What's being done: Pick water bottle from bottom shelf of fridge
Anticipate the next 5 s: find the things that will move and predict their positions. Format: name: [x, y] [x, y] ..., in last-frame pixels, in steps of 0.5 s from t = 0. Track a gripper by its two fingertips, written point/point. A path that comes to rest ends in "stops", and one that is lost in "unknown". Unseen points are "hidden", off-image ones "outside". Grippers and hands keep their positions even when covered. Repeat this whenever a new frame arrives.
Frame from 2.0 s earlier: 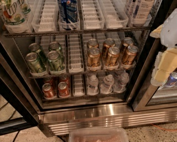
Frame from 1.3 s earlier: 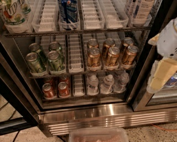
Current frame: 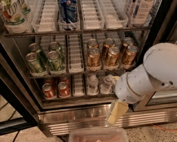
robot gripper with yellow fingers: [109, 125]/[111, 77] [107, 128]/[109, 82] [105, 129]/[109, 85] [101, 129]/[110, 87] [98, 125]/[113, 88] [95, 120]/[116, 88] [92, 115]/[118, 88] [88, 109]/[114, 85] [87, 109]/[114, 86] [85, 105]/[110, 88] [83, 102]/[107, 88]

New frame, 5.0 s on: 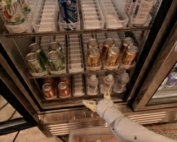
robot gripper with yellow fingers: [83, 102]/[107, 88] [85, 99]/[106, 89] [86, 100]/[106, 91] [86, 101]/[106, 92] [87, 100]/[103, 92] [86, 99]/[103, 91] [86, 97]/[103, 89] [86, 95]/[100, 88] [86, 93]/[99, 87] [86, 92]/[100, 85] [86, 90]/[100, 84]

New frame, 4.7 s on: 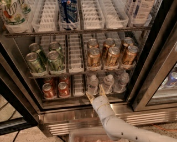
clear plastic water bottle: [93, 85] [93, 85] [93, 85] [93, 85] [92, 85] [92, 85] [92, 84] [92, 84] [93, 84] [94, 87] [97, 95]
robot gripper with yellow fingers: [86, 92]/[100, 85] [86, 90]/[100, 84] [86, 88]/[99, 84] [87, 87]/[98, 83] [87, 87]/[97, 83] [87, 87]/[98, 84] [87, 86]/[98, 83] [87, 85]/[98, 82] [87, 87]/[98, 83] [89, 92]/[100, 86] [92, 100]/[102, 92]

